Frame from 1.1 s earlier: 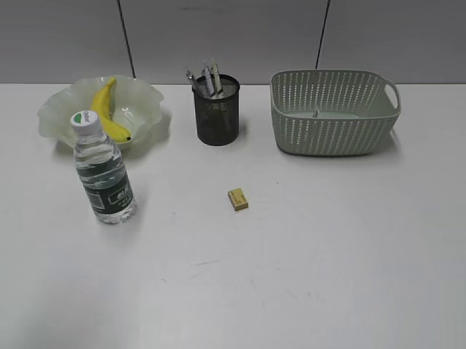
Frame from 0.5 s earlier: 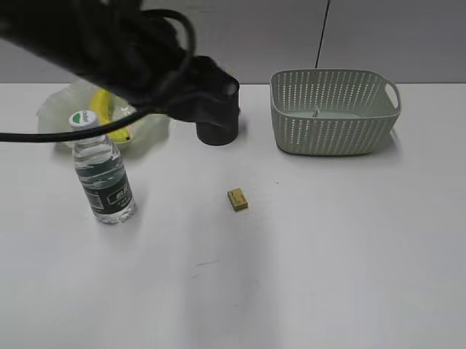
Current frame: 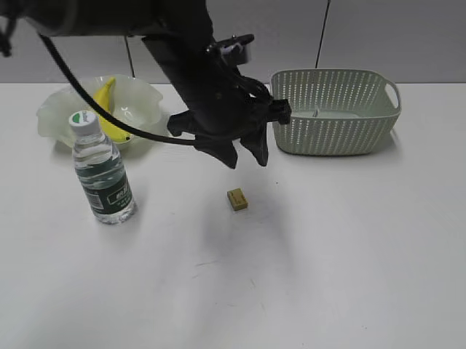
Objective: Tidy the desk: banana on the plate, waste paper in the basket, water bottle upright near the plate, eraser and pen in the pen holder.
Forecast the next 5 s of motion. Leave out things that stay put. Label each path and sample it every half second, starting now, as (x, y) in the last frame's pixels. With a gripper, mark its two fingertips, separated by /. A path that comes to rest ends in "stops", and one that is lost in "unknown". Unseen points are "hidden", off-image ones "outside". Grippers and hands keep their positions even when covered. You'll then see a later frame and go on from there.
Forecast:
small yellow eraser: (237, 199) (237, 199) (237, 199) (237, 199) (237, 199) (237, 199) (238, 197) (248, 160) (232, 93) hidden hidden
robot's left gripper: (238, 162)/(264, 160) (240, 174)/(266, 172) (244, 181)/(268, 177) (245, 178)/(269, 174) (231, 185)/(257, 182) (222, 191)/(247, 188) (224, 206)/(247, 203) (246, 177)/(257, 175) (219, 82)/(230, 80) (211, 83)/(221, 81) (211, 75)/(232, 70)

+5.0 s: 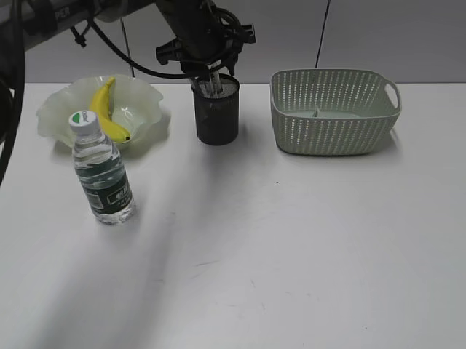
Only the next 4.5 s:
robot's left gripper: (211, 75)/(232, 70) (176, 5)/outside outside outside outside stops

